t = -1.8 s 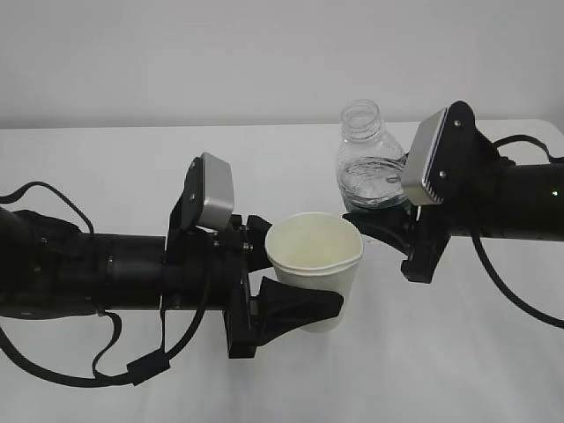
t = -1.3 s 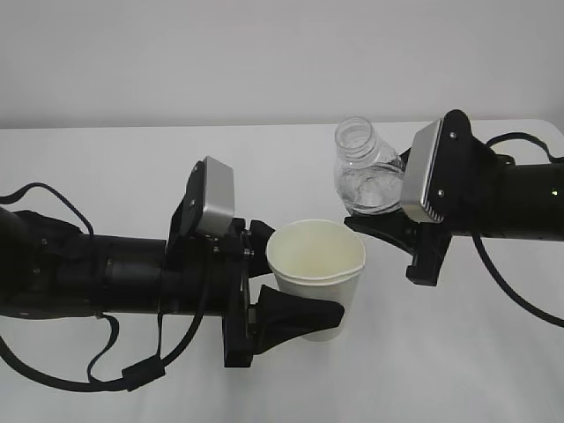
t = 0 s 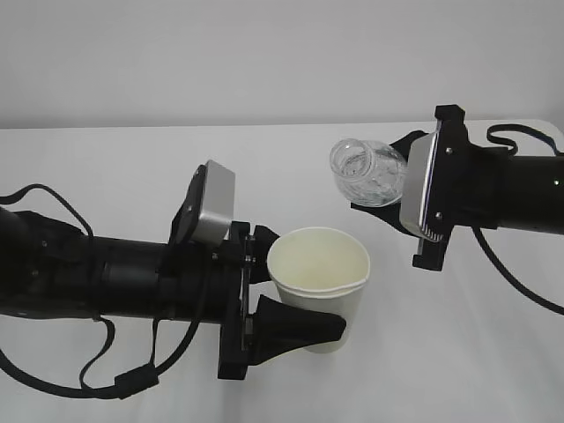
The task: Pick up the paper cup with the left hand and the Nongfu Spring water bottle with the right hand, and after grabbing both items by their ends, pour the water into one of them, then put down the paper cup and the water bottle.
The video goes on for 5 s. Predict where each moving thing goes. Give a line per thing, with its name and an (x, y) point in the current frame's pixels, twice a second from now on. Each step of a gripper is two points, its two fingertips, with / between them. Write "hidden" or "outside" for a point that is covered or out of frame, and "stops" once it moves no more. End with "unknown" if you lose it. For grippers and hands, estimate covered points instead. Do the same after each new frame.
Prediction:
clear plastic water bottle: (375, 173) (375, 171) (377, 171) (378, 170) (378, 166) (378, 162) (379, 158) (380, 153) (380, 149) (380, 148) (379, 145)
robot's right gripper: (356, 202)/(363, 162) (359, 194)/(365, 154) (362, 190)/(366, 150) (362, 188)/(365, 148) (362, 179)/(366, 139) (364, 172)/(367, 133) (363, 164)/(365, 124) (362, 155)/(365, 115) (364, 150)/(367, 110) (364, 149)/(367, 109) (362, 144)/(365, 104)

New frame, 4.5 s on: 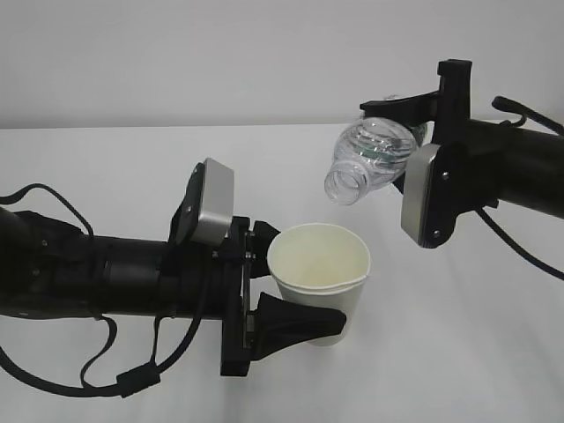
clear plastic water bottle: (380, 148) (379, 145) (378, 143) (377, 138) stops
robot's right gripper: (364, 149)/(367, 109) (362, 144)/(365, 104) (361, 140)/(364, 100) (361, 133)/(365, 92) stops

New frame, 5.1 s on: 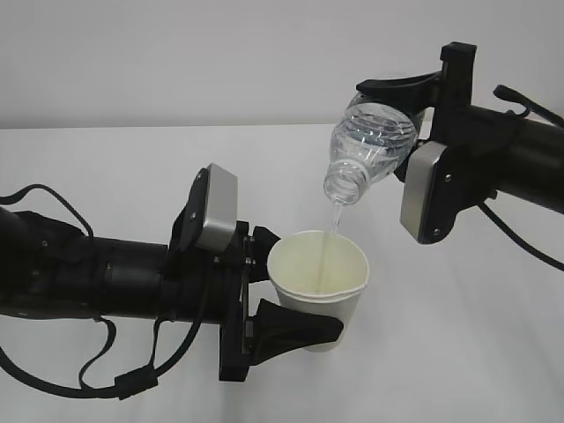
robot's right gripper: (361, 129)/(365, 89) (360, 128)/(364, 87) (359, 124)/(364, 84) (360, 122)/(365, 81) (359, 121)/(365, 79) (359, 120)/(365, 79) (359, 119)/(365, 77) (359, 118)/(365, 76) stops

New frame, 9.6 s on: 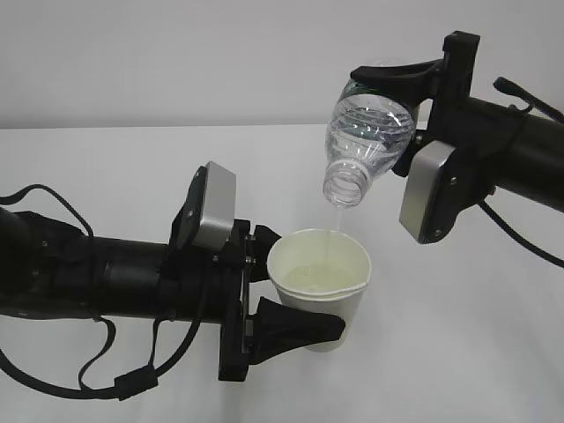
white paper cup: (320, 287) (320, 290) (319, 293) (319, 295) (319, 296) (319, 296) (319, 296) (319, 296) (319, 296) (319, 296) (319, 302)
robot's left gripper: (329, 274)/(339, 322) (329, 274)/(339, 322) (329, 275)/(339, 324) (329, 280)/(338, 330) (328, 281)/(337, 331) (328, 282)/(337, 331) (328, 282)/(337, 332) (328, 282)/(337, 332) (328, 282)/(337, 332) (329, 281)/(337, 332) (329, 288)/(336, 340)

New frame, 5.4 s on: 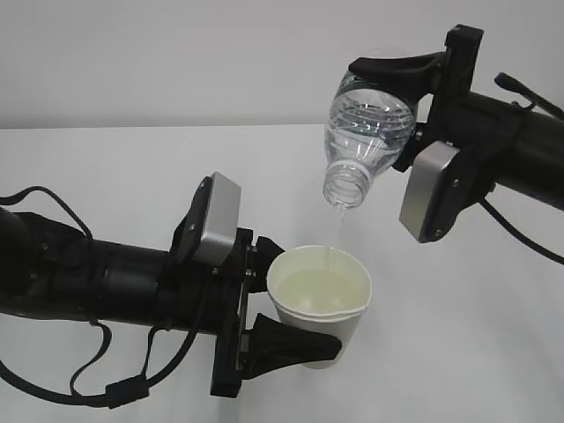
white paper cup: (319, 305) (319, 305) (319, 305) (319, 305) (319, 305) (319, 302) (319, 297) (316, 291) (315, 286) (313, 273) (301, 241)
clear plastic water bottle: (370, 123) (370, 122) (370, 122) (370, 122) (373, 128) (379, 121) (387, 107) (408, 72) (434, 48) (452, 52) (460, 58)
robot's left gripper: (329, 289)/(336, 341) (329, 290)/(336, 342) (329, 290)/(336, 342) (329, 290)/(336, 342) (329, 290)/(336, 342) (329, 287)/(337, 338) (328, 282)/(337, 331) (323, 277)/(334, 324) (322, 271)/(334, 316) (318, 261)/(333, 303) (309, 234)/(330, 267)
robot's right gripper: (352, 109)/(359, 67) (352, 108)/(359, 66) (352, 108)/(358, 66) (352, 108)/(358, 66) (352, 120)/(359, 78) (353, 117)/(366, 72) (355, 112)/(372, 67) (374, 87)/(402, 46) (387, 71)/(421, 40) (411, 79)/(447, 58) (417, 86)/(452, 70)

